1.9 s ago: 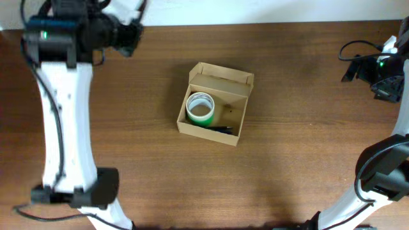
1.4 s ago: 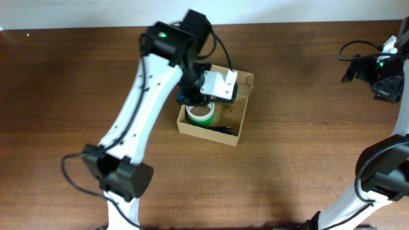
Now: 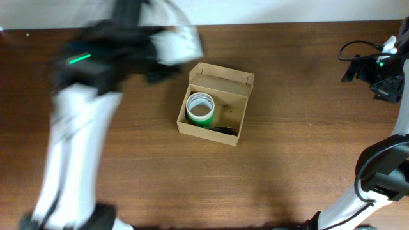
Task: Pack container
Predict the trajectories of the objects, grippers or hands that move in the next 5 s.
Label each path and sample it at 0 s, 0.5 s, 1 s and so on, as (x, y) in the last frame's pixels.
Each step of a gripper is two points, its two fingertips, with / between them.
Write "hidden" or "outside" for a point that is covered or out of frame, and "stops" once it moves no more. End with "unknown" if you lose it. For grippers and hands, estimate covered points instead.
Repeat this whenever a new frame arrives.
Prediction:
cardboard box with hinged lid: (215, 104) (215, 104) (215, 104) (215, 100) (214, 96) (215, 90) (212, 111) stops
robot's left gripper: (176, 47)/(183, 65) (96, 65)/(112, 68) (142, 79)/(142, 79) (175, 83)/(175, 83) (188, 73)/(188, 73) (191, 61)/(191, 61) (185, 65)/(185, 65) (184, 97)/(184, 97) (183, 118)/(183, 118) (161, 84)/(164, 85) (83, 76)/(121, 79)
robot's right gripper: (343, 81)/(373, 96) (341, 56)/(366, 70) (288, 83)/(288, 84) (253, 96)/(253, 96) (241, 80)/(241, 80) (239, 76)/(239, 76) (242, 71)/(242, 71) (240, 107)/(240, 107) (241, 129)/(241, 129) (254, 108)/(255, 108) (340, 96)/(342, 96)

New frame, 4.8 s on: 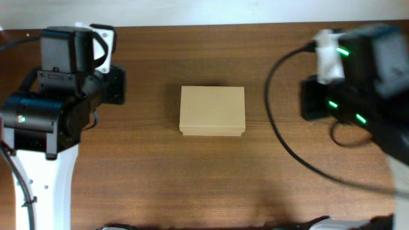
robot's left gripper: (108, 73)/(115, 74) (72, 88)/(121, 92) (73, 93)/(122, 96) (73, 93)/(122, 97) (72, 93)/(121, 96) (72, 93)/(121, 96) (72, 93)/(121, 96) (72, 93)/(121, 96) (71, 95)/(120, 98) (60, 113)/(106, 106) (73, 138)/(113, 130)
robot's right gripper: (305, 87)/(305, 87) (339, 115)/(395, 107) (337, 114)/(394, 106) (376, 119)/outside (322, 142)/(361, 150) (306, 153)/(340, 160) (301, 158)/(334, 164) stops

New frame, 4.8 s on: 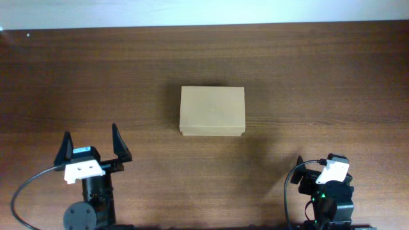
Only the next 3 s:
robot's left gripper: (70, 131)/(112, 124) (78, 142)/(116, 133) (90, 147)/(125, 140) stops

